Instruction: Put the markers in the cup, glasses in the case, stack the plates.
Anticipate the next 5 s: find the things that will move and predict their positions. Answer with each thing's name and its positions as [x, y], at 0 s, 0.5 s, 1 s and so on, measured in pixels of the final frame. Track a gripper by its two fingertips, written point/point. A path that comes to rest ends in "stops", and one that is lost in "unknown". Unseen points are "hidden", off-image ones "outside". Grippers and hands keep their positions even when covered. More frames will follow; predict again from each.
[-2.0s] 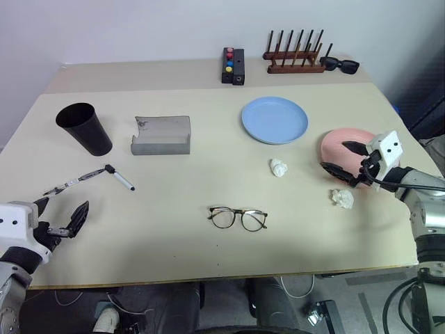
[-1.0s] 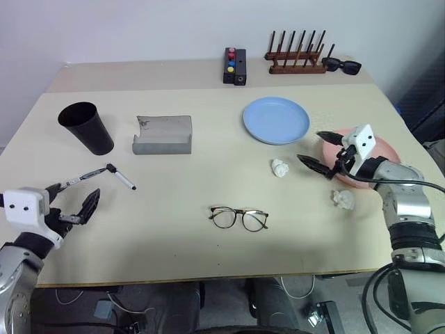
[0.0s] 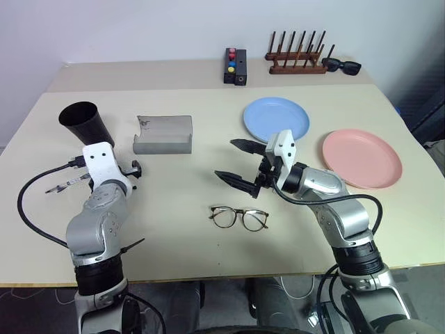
white marker with black cap: [120, 177] hidden hidden hidden hidden hidden [122, 178] [122, 178] [76, 95] [32, 70] [44, 83]
left gripper: [101, 169]/[136, 162] [102, 172]/[131, 166] [103, 174]/[126, 170] [109, 174]/[123, 171] [116, 173]/[123, 171] [116, 174]/[124, 172] [117, 175]/[124, 172] [117, 175]/[124, 173] [74, 83]/[81, 81] [22, 54]/[29, 52] [34, 70]/[42, 68]
right gripper: [214, 172]/[230, 141] [211, 174]/[227, 143] [208, 176]/[224, 145] [207, 177]/[223, 146] [207, 178]/[222, 147] [204, 178]/[220, 147] [202, 179]/[217, 147] [202, 179]/[217, 147] [193, 157]/[209, 122] [185, 156]/[201, 121] [180, 153]/[197, 119]

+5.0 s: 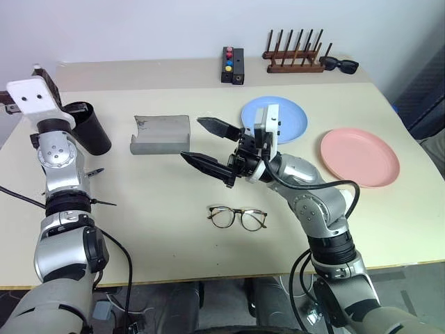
white marker with black cap: [44, 83] [60, 99] [73, 124] [79, 134] [80, 134] [81, 134] [81, 134] [81, 134] [81, 134] [81, 134] hidden
slim black and silver pen: [74, 182] [73, 183] [68, 185] [67, 186] [69, 185] [71, 184] [53, 126] [35, 68] hidden hidden hidden
left gripper: [34, 70]/[42, 68] [41, 81]/[56, 81] [32, 93]/[67, 99] [46, 129]/[80, 139] [70, 157]/[86, 164] [90, 180]/[92, 184] [58, 122]/[63, 123] [26, 64]/[34, 62] [24, 72]/[52, 75] [31, 82]/[70, 82] [71, 68]/[112, 77]
right gripper: [180, 153]/[197, 119] [180, 154]/[197, 121] [182, 156]/[199, 124] [183, 156]/[199, 124] [180, 157]/[197, 124] [179, 157]/[196, 125] [175, 156]/[193, 124] [170, 154]/[189, 122] stops

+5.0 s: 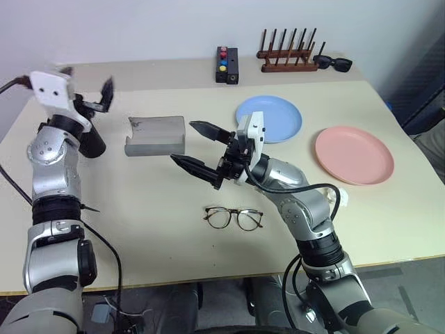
gray glasses case: [154, 138] [154, 138] [152, 138] [153, 145] [179, 175] [178, 175] [181, 169] [183, 179] [186, 183] [188, 182] [190, 182]
left gripper: [71, 68]/[112, 77] [122, 120]/[145, 139] [148, 147]/[159, 164] [160, 162]/[164, 168] [186, 185]/[187, 191] [179, 183]/[181, 190] [180, 190]/[182, 194] [181, 198]/[183, 202] [184, 195]/[186, 204] [199, 188]/[200, 200] [218, 185]/[219, 206]
right gripper: [170, 155]/[188, 123] [170, 154]/[189, 122] [172, 154]/[192, 123] [173, 154]/[193, 124] [172, 154]/[193, 123] [175, 154]/[194, 124] [175, 154]/[194, 124] [175, 154]/[194, 124] [175, 154]/[195, 124] [195, 171]/[212, 138] [225, 193]/[238, 159]

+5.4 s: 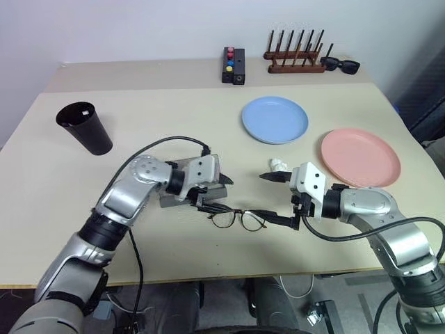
gray glasses case: [191, 182] [192, 182] [193, 182] [193, 182] [193, 182] [193, 182] [194, 182] [194, 182] [195, 186] [197, 194] [200, 198]
clear-lens eyeglasses: [238, 218] [239, 217] [243, 215] [215, 185] [193, 168] [194, 183] [195, 189] [195, 189] [195, 193] [197, 196] hidden
left gripper: [234, 183]/[234, 211] [245, 204]/[242, 219] [249, 213]/[248, 220] [222, 183]/[220, 189] [200, 166]/[200, 171] [200, 181]/[200, 186] [199, 160]/[203, 179] [174, 144]/[176, 151] [172, 156]/[173, 159] [181, 173]/[182, 177] [191, 190]/[192, 194]
right gripper: [249, 211]/[259, 176] [253, 211]/[265, 177] [253, 209]/[266, 175] [260, 198]/[273, 164] [247, 201]/[258, 167] [231, 204]/[242, 170] [225, 206]/[236, 172] [223, 206]/[234, 171] [222, 205]/[233, 171] stops

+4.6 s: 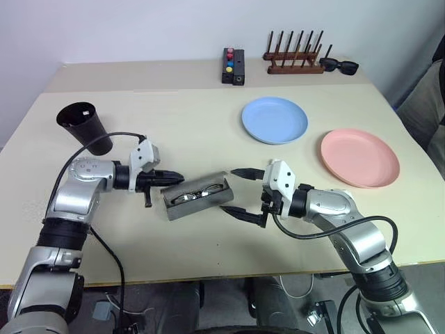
blue plate: [275, 120] [275, 120] [275, 118] [275, 114] [277, 106] [308, 124] [338, 141] [364, 156] stops
small crumpled white paper ball: [278, 168] [278, 168] [277, 167] [277, 165] [276, 164] [277, 165] [278, 167] [278, 168] [305, 152] [331, 137] [354, 149]
left gripper: [183, 177]/[184, 180] [193, 193]/[194, 198] [195, 187]/[196, 191] [197, 184]/[199, 187] [199, 180]/[201, 184] [207, 178]/[208, 181] [214, 176]/[216, 179] [220, 173]/[222, 177] [220, 174]/[222, 178] [220, 175]/[222, 178] [226, 173]/[229, 176]
right gripper: [220, 206]/[230, 171] [219, 206]/[230, 171] [237, 181]/[245, 156] [256, 151]/[262, 138] [273, 125]/[277, 122] [286, 140]/[293, 130] [299, 155]/[309, 139] [284, 173]/[296, 153] [307, 158]/[317, 144] [330, 143]/[338, 135] [351, 152]/[362, 145]

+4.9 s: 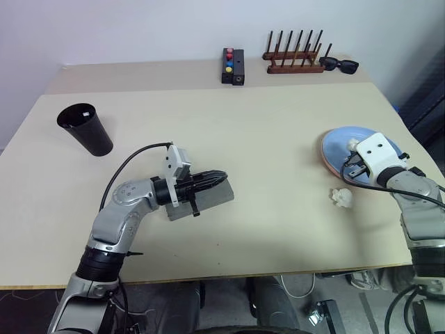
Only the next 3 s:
small crumpled white paper ball: [354, 145] [353, 161] [353, 161] [353, 161] [353, 161] hidden hidden
crumpled off-white paper ball: [342, 198] [342, 198] [342, 198] [335, 172] [348, 147] [350, 140] [353, 140]
left gripper: [226, 173]/[228, 176] [229, 173]/[231, 177] [232, 172]/[234, 176] [233, 172]/[235, 176] [230, 173]/[232, 177] [185, 159]/[187, 162] [129, 177]/[131, 180]
right gripper: [351, 150]/[358, 144] [348, 166]/[372, 153] [337, 198]/[352, 187] [334, 178]/[342, 172] [346, 154]/[374, 144] [297, 150]/[320, 131] [283, 159]/[301, 139]

